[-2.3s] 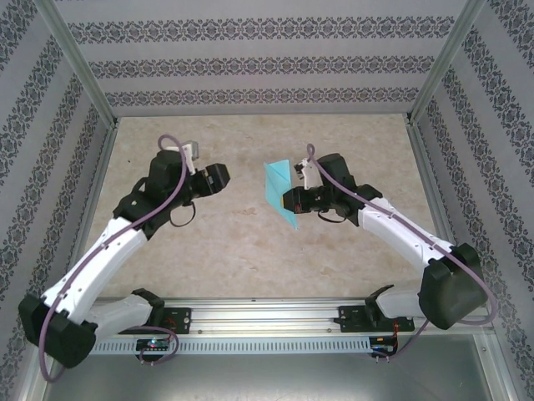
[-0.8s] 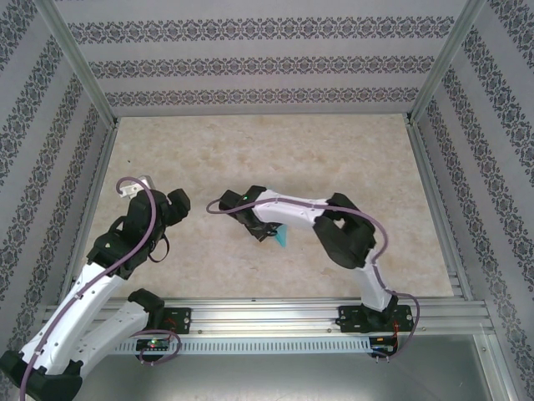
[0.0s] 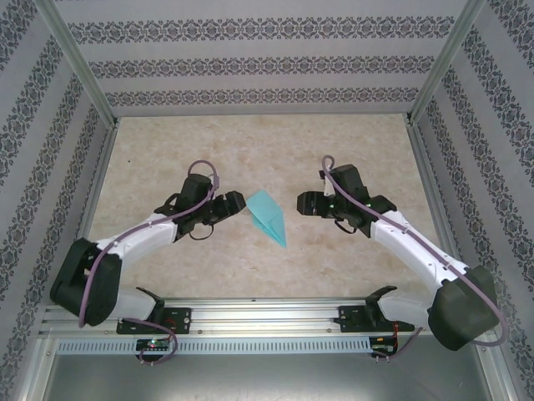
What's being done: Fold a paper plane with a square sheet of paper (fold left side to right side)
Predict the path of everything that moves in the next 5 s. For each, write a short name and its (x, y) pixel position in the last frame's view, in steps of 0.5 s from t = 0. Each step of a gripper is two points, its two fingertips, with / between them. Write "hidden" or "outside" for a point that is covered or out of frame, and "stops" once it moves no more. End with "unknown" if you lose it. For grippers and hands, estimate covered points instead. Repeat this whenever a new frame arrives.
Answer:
light blue folded paper: (268, 216) (268, 216) (270, 216) (273, 212) (275, 214) (275, 216) (275, 218) (274, 221) (273, 221) (274, 224) (275, 226)
robot's left gripper: (227, 212)/(243, 203) (249, 211)/(258, 204) (258, 206)/(259, 205) (262, 199)/(262, 199) (264, 200)/(264, 200) (264, 202)/(264, 202) (264, 204)/(264, 204) (259, 208)/(264, 208) (237, 201)/(254, 202) (262, 237)/(280, 245) (266, 242)/(284, 249)
robot's right gripper: (299, 204)/(318, 205) (306, 200)/(324, 206) (306, 197)/(323, 204) (298, 203)/(308, 208) (287, 205)/(292, 207) (284, 205)/(288, 206) (284, 206)/(285, 207) (285, 210)/(285, 210) (284, 209)/(285, 209) (286, 213)/(287, 213) (286, 214)/(286, 214)

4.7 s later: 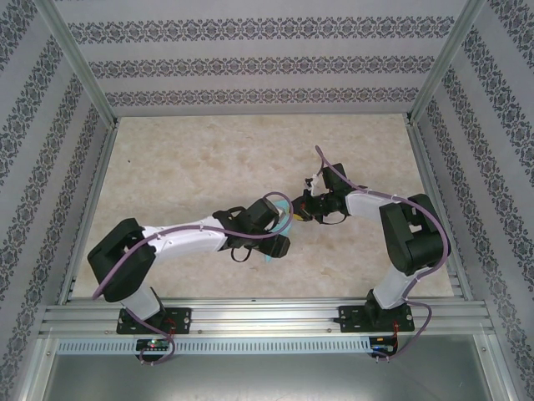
robot's left gripper: (265, 239)/(284, 247) (267, 241)/(284, 248) (268, 244)/(282, 250) (269, 245)/(281, 250) (269, 245)/(281, 250) (269, 245)/(281, 250) (269, 243)/(284, 249) (274, 250)/(287, 256) (273, 254)/(284, 259) stops
robot's right gripper: (286, 213)/(287, 213) (286, 214)/(286, 214) (287, 215)/(287, 215) (287, 215)/(290, 217) (297, 211)/(303, 217) (287, 224)/(292, 229) (290, 227)/(290, 227) stops

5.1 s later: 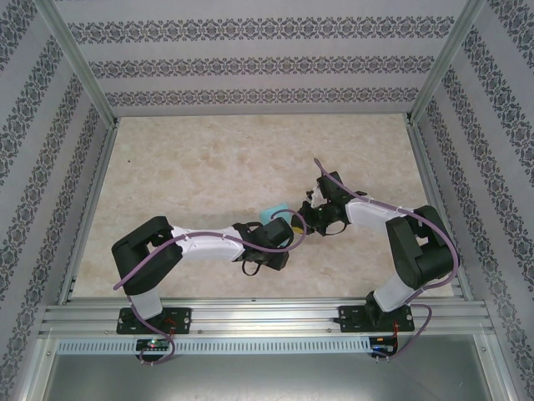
light blue folded paper: (277, 231) (274, 231) (271, 232) (270, 232) (269, 232) (267, 233) (264, 233) stops
robot's right gripper: (290, 227)/(290, 228) (291, 221)/(296, 225) (298, 225)/(302, 228) (287, 234)/(290, 236) (280, 235)/(283, 237) (277, 236)/(281, 238) (278, 235)/(284, 239) (286, 237)/(293, 242) (278, 239)/(285, 243) (273, 238)/(279, 241) (272, 238)/(278, 242)

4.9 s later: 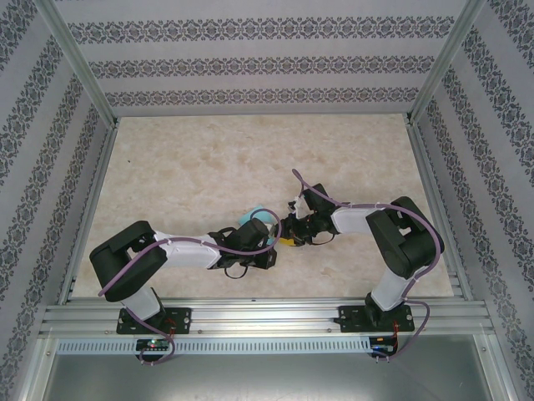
robot's left gripper: (270, 258)/(273, 259) (269, 257)/(275, 258) (259, 248)/(269, 249) (246, 241)/(255, 240) (256, 240)/(262, 239) (259, 238)/(264, 237) (260, 238)/(263, 237) (260, 237)/(263, 237) (254, 234)/(261, 233) (249, 246)/(257, 244) (254, 244)/(262, 242)
robot's right gripper: (272, 238)/(278, 242) (272, 238)/(278, 241) (272, 238)/(278, 242) (272, 238)/(278, 242) (271, 236)/(277, 240) (283, 229)/(287, 232) (281, 231)/(285, 234) (276, 230)/(279, 232) stops

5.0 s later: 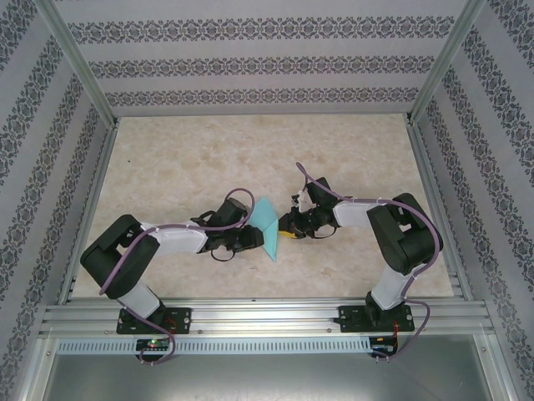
robot's left gripper: (254, 244)/(262, 242) (258, 242)/(264, 240) (258, 242)/(264, 240) (257, 242)/(264, 240) (257, 242)/(265, 240) (257, 242)/(263, 240) (256, 241)/(264, 239) (240, 228)/(247, 225) (249, 220)/(253, 218) (259, 215)/(261, 214) (254, 221)/(256, 221)
robot's right gripper: (276, 231)/(280, 233) (276, 231)/(280, 233) (276, 229)/(280, 231) (273, 229)/(276, 231) (269, 231)/(273, 234) (268, 233)/(271, 235) (276, 228)/(280, 231) (282, 229)/(288, 233) (291, 229)/(298, 233) (291, 229)/(298, 234) (281, 241)/(289, 245)

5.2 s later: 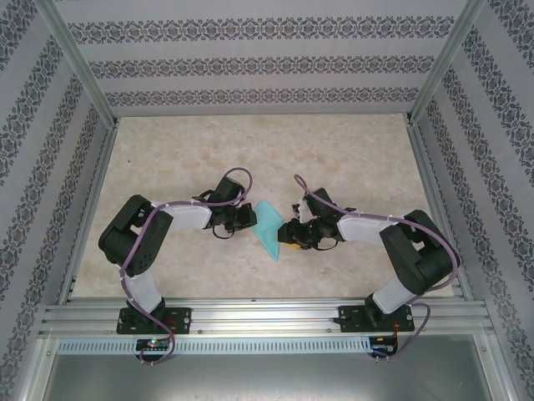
robot's left gripper: (253, 223)/(254, 222) (253, 223)/(255, 222) (254, 222)/(255, 222) (248, 212)/(253, 210) (259, 213)/(263, 211) (268, 233)/(271, 231) stops
robot's right gripper: (277, 241)/(285, 244) (271, 241)/(279, 244) (271, 243)/(276, 244) (272, 242)/(273, 242) (273, 236)/(273, 236) (273, 237)/(274, 237) (273, 239)/(277, 241) (272, 247)/(276, 249) (274, 249)/(274, 249) (282, 231)/(288, 235) (291, 218)/(293, 219)

